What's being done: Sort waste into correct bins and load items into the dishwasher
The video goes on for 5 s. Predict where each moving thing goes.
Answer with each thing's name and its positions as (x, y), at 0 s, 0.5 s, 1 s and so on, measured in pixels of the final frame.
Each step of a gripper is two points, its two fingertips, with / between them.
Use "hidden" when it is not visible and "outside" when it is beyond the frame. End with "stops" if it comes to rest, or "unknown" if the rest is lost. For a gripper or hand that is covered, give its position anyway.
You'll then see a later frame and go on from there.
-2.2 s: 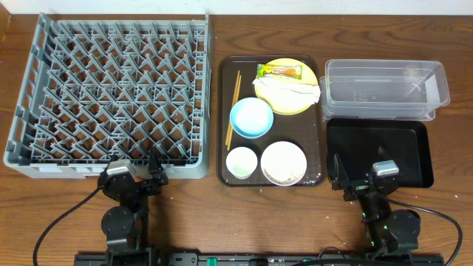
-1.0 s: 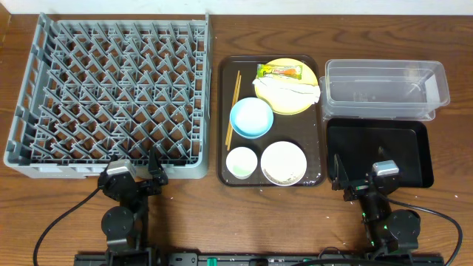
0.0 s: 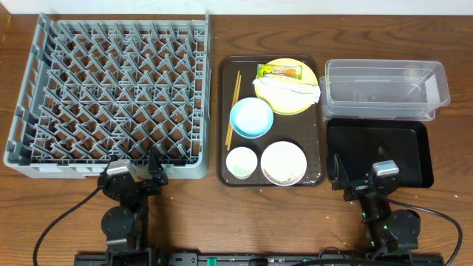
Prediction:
robot's left gripper: (117, 155)/(152, 149) (117, 155)/(152, 149) (117, 155)/(152, 149) (116, 155)/(151, 148) (114, 153)/(150, 146) (103, 146)/(142, 141) (92, 138)/(135, 132) (91, 126)/(134, 120) (91, 119)/(133, 112) (93, 117)/(134, 108) (92, 108)/(134, 98)
robot's right gripper: (337, 154)/(377, 148) (337, 154)/(377, 148) (337, 154)/(378, 148) (340, 151)/(381, 145) (343, 148)/(386, 142) (346, 146)/(390, 140) (350, 144)/(397, 137) (352, 131)/(400, 123) (337, 107)/(382, 94) (330, 98)/(371, 84) (323, 88)/(361, 74)

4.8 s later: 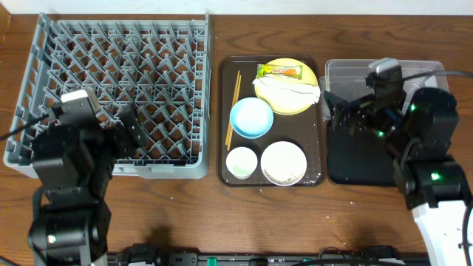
white paper napkin: (287, 90) (287, 90) (287, 90) (287, 90) (287, 90) (287, 90) (287, 90) (286, 90) (284, 91) (285, 83) (318, 75)
robot's left gripper: (91, 113)/(133, 104) (98, 107)/(139, 98) (102, 108)/(141, 99) stops
robot's right gripper: (325, 93)/(365, 78) (321, 88)/(358, 74) (296, 81)/(331, 73) (280, 57)/(318, 62) (265, 65)/(297, 69) (277, 54)/(305, 76) (280, 78)/(300, 94) (283, 89)/(296, 99) (286, 93)/(286, 93) (281, 91)/(281, 91) (351, 62)/(351, 62)

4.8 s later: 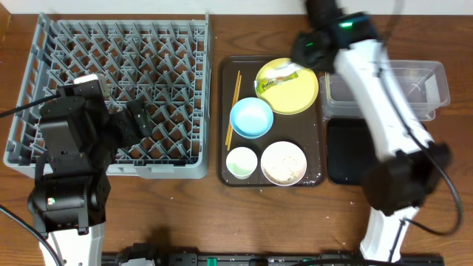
white paper napkin: (291, 69) (358, 84) (365, 87) (371, 89) stops
green and yellow snack wrapper: (278, 79) (278, 79) (278, 79) (278, 79) (277, 82) (313, 72) (353, 68) (362, 92) stops
robot's right gripper: (313, 59)/(313, 59) (372, 79)/(379, 84) (348, 44)/(371, 58) (273, 64)/(289, 71) (271, 80)/(282, 86) (282, 84)/(282, 84) (363, 64)/(363, 64) (361, 67)/(383, 94) (309, 84)/(344, 93) (279, 137)/(306, 135) (285, 157)/(304, 155)

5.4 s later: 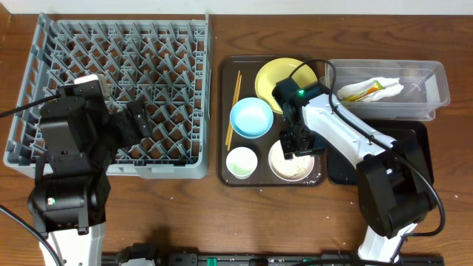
white bowl: (291, 160) (294, 158) (296, 158) (298, 158) (301, 159) (316, 145) (334, 129) (348, 129) (362, 129) (372, 125) (384, 128)
rice food scraps: (292, 161) (295, 160) (297, 160) (299, 160) (301, 160) (316, 147) (335, 131) (348, 137) (361, 144) (368, 150) (368, 154)
robot's right gripper: (292, 157)/(311, 155) (283, 143)/(301, 141) (268, 154)/(282, 153) (273, 158)/(283, 158) (280, 160)/(280, 160) (273, 146)/(273, 146) (318, 126)/(318, 126) (345, 130)/(345, 130) (365, 131)/(365, 131) (379, 120)/(379, 120) (396, 124)/(396, 124)

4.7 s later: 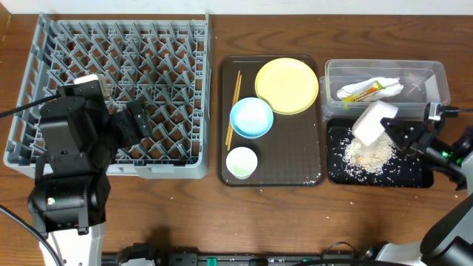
white bowl: (375, 123) (390, 132) (388, 130) (357, 117) (317, 125) (302, 142) (298, 146) stops
white cup: (242, 163) (242, 163) (242, 163) (242, 163) (242, 163) (242, 163) (242, 163) (242, 163) (242, 163) (244, 156) (251, 139)
robot's right gripper: (382, 120)/(382, 120) (402, 125)/(402, 125) (405, 124)/(405, 124) (361, 118)/(361, 118) (291, 125)/(291, 125) (280, 146)/(280, 146) (276, 149)/(286, 147) (255, 134)/(269, 131) (244, 155)/(258, 151) (250, 158)/(257, 156) (255, 157)/(255, 157)

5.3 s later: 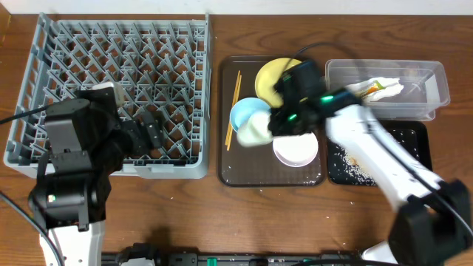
white cup: (255, 129) (241, 112) (226, 97) (210, 98) (204, 102) (202, 102) (204, 101) (199, 99) (181, 106) (165, 121) (167, 133)
robot's left gripper: (125, 119)/(162, 114) (170, 125)/(189, 104) (185, 121)/(199, 99) (195, 118)/(205, 98) (202, 111)/(207, 91) (203, 108)/(207, 91) (204, 107)/(206, 93) (201, 106)/(205, 92) (172, 115)/(185, 99) (138, 128)/(160, 114) (149, 136)/(174, 125)
robot's right gripper: (270, 128)/(270, 128) (264, 98)/(264, 98) (233, 97)/(233, 97) (217, 96)/(217, 96) (211, 102)/(211, 102) (208, 103)/(208, 103) (202, 106)/(204, 106) (220, 91)/(223, 92) (241, 84)/(242, 85) (249, 104)/(273, 109) (269, 95)/(303, 89)

